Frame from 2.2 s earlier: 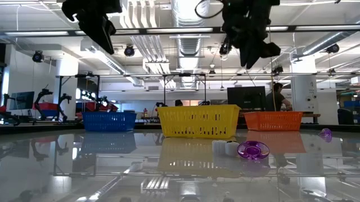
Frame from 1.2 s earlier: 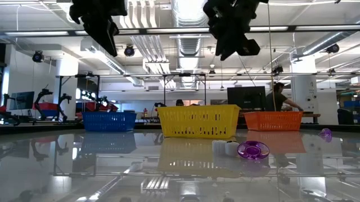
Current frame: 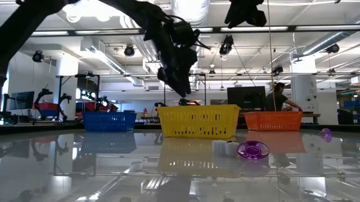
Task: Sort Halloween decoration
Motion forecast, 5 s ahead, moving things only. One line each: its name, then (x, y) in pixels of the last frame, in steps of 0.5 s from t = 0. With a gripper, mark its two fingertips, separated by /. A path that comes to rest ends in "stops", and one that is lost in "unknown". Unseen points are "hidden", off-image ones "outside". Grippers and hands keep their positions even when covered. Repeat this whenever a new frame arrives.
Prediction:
robot's left gripper: (184, 95)/(189, 93) (181, 117)/(189, 114) (182, 119)/(190, 117) (185, 118)/(193, 116) (186, 120)/(193, 117) (185, 121)/(192, 119) (189, 120)/(196, 118) (188, 123)/(195, 121) (187, 123)/(192, 122) (193, 123)/(195, 123) (189, 129)/(191, 129)
robot's right gripper: (226, 25)/(228, 28) (232, 28)/(234, 32) stops

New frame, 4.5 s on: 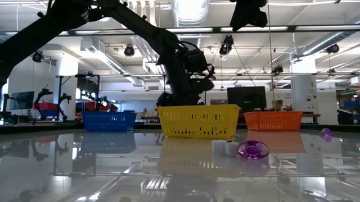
white plastic fangs: hidden hidden hidden hidden hidden hidden hidden hidden hidden (169, 88) (147, 88)
robot's left gripper: (193, 123)/(195, 123) (189, 129)/(191, 129) (193, 116)/(198, 114) (192, 123)/(197, 121) (194, 122)/(199, 121) (196, 124)/(198, 124) (195, 126)/(196, 126) (195, 126)/(195, 126) (188, 106)/(188, 106) (169, 86)/(169, 86) (149, 85)/(149, 85)

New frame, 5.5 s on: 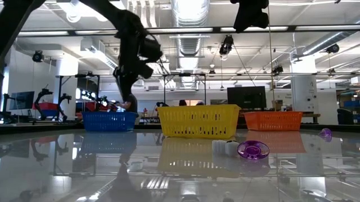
robot's left gripper: (126, 99)/(126, 99) (116, 112)/(116, 112) (114, 113)/(114, 113) (109, 110)/(110, 110) (106, 88)/(107, 87) (94, 82)/(94, 80) stops
robot's right gripper: (235, 30)/(236, 33) (235, 30)/(236, 33) (234, 29)/(236, 33) (234, 28)/(236, 31) (243, 37)/(247, 40) (251, 37)/(254, 40) (278, 39)/(285, 42) (349, 24)/outside outside outside outside

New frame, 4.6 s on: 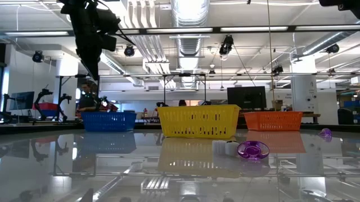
white plastic fangs: hidden hidden hidden hidden hidden hidden hidden (293, 67) (278, 81) (289, 130) (289, 130)
robot's right gripper: outside outside outside outside outside outside (337, 79)/(337, 79) (294, 61)/(294, 61) (273, 65)/(274, 64) (271, 69)/(271, 69) (269, 74)/(274, 72)

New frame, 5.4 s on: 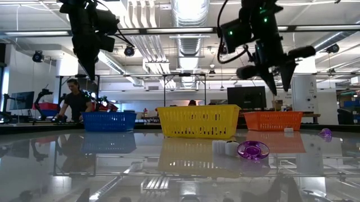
white plastic fangs: (289, 130) (289, 130) (289, 130) (285, 130) (282, 130) (281, 130) (280, 130) (282, 130) stops
robot's right gripper: (279, 94)/(287, 91) (290, 119)/(300, 116) (287, 132)/(297, 131) (289, 134)/(293, 134) (291, 134)/(291, 134) (289, 133)/(291, 133) (285, 132)/(293, 131) (278, 131)/(285, 130) (280, 131)/(283, 131) (281, 134)/(288, 134) (287, 137)/(288, 137)

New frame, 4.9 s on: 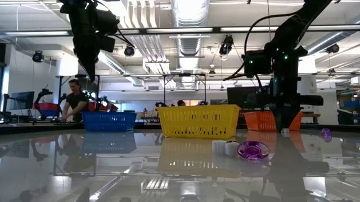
white plastic fangs: (285, 131) (278, 120) hidden hidden hidden hidden hidden hidden hidden hidden hidden
robot's right gripper: (287, 137)/(288, 136) (277, 122)/(277, 122) (269, 105)/(269, 105) (274, 108)/(274, 108) (261, 98)/(262, 98) (248, 80)/(249, 80) (265, 74)/(265, 74) (267, 75)/(268, 75) (283, 78)/(284, 78) (282, 78)/(283, 78) (279, 79)/(280, 79)

